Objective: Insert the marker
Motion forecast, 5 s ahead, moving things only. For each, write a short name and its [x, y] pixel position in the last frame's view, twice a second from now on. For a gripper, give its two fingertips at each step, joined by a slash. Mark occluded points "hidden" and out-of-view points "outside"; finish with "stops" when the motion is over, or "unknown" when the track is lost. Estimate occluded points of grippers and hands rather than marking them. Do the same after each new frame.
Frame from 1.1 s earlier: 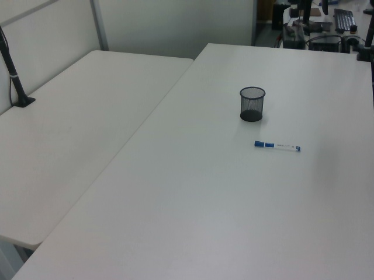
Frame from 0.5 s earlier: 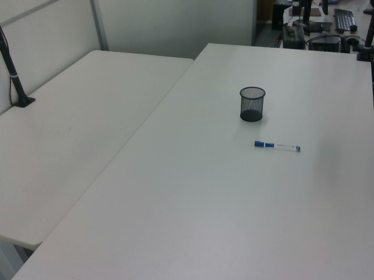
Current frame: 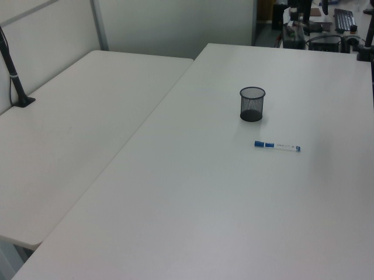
blue and white marker: [277, 146] [277, 146] [277, 146] [277, 146] [277, 146] [277, 146] [277, 147] [276, 149] [271, 130] [259, 83] [252, 64]
gripper: [302, 13]/[295, 21] [300, 12]/[294, 20] [288, 26]/[283, 34] [269, 66]/[266, 76] [267, 99]/[267, 109] [268, 123]/[268, 134] [267, 142]/[268, 152] [266, 148]/[267, 151] [260, 143]/[260, 146] [252, 80]/[251, 82] [246, 59]/[245, 60]

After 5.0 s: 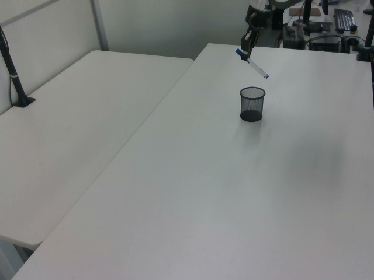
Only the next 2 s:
blue and white marker: [252, 64] [247, 73] [245, 87] [249, 99] [249, 100]
gripper: [246, 59]/[244, 60] [241, 67]/[239, 69] [239, 80]/[237, 81] [246, 79]/[237, 85] [267, 54]/[256, 61]

